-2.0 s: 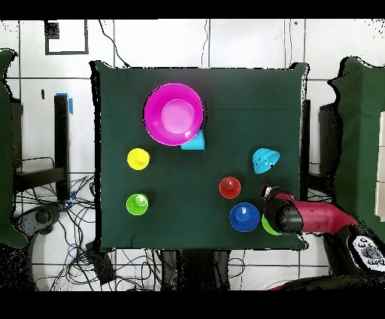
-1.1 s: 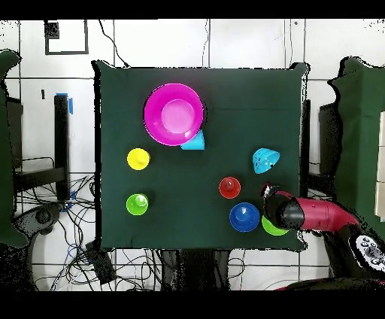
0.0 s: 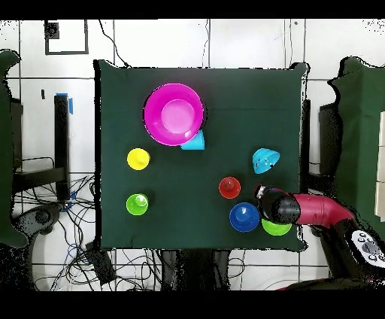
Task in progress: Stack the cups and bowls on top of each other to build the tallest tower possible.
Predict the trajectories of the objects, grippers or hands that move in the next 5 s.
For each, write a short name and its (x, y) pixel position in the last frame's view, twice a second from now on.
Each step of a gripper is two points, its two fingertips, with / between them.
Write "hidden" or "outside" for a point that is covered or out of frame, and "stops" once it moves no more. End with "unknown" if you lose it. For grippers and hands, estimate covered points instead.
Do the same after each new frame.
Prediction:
red cup: (229, 187) (229, 187) (229, 187) (218, 185) (208, 184) stops
gripper: (261, 188)/(271, 193) (260, 190)/(270, 194) (260, 189)/(270, 194) (244, 179)/(255, 180) (246, 171)/(257, 173) (262, 171)/(270, 177) (260, 170)/(268, 175) (257, 171)/(266, 175) (258, 171)/(267, 175) (255, 178)/(263, 183) (252, 185)/(261, 189)

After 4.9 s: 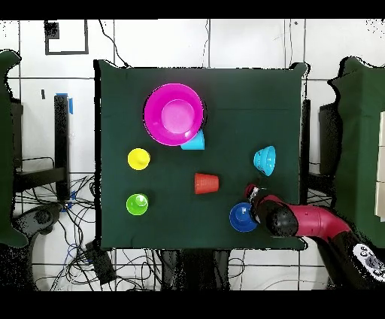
gripper: (251, 185)/(261, 189) (261, 180)/(271, 181) (264, 181)/(273, 181) (243, 184)/(251, 184) (228, 187)/(236, 187) (229, 188)/(238, 188) (239, 189)/(247, 189) (251, 191)/(259, 192) (258, 189)/(266, 190) (260, 184)/(267, 185) (256, 181)/(264, 180)

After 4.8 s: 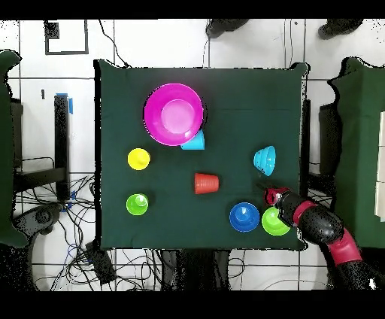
gripper: (258, 181)/(266, 181) (254, 184)/(261, 183) (258, 189)/(265, 187) (264, 188)/(272, 187) (275, 183)/(282, 182) (278, 177)/(285, 175) (277, 176)/(285, 174) (280, 170)/(288, 169) (274, 162)/(283, 161) (266, 158)/(276, 155) (267, 160)/(277, 158)

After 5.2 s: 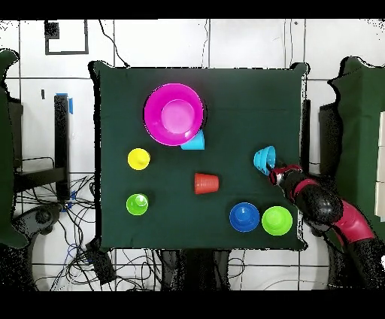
light blue bowl: (265, 161) (265, 161) (265, 161) (265, 161) (264, 163) (262, 167) (262, 163) (255, 155) (238, 147) (238, 148) (241, 150)
gripper: (267, 162)/(277, 160) (267, 164)/(277, 163) (266, 164)/(276, 162) (264, 163)/(274, 162) (258, 165)/(267, 163) (256, 166)/(266, 164) (258, 165)/(267, 163) (246, 153)/(256, 152) (230, 147)/(240, 147) (233, 150)/(243, 150) (236, 152)/(246, 152)

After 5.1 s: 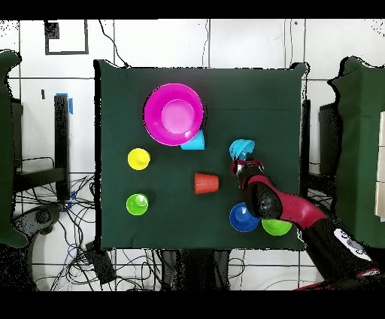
light blue bowl: (242, 150) (242, 152) (241, 156) (241, 156) (242, 156) (241, 156) (242, 159) (245, 164) stops
gripper: (236, 152)/(247, 153) (237, 153)/(247, 154) (236, 162)/(246, 163) (238, 172)/(248, 173) (241, 170)/(252, 171) (246, 164)/(257, 166) (245, 166)/(255, 168) (250, 168)/(259, 170) (255, 170)/(255, 170) (255, 170)/(255, 170) (251, 169)/(261, 171)

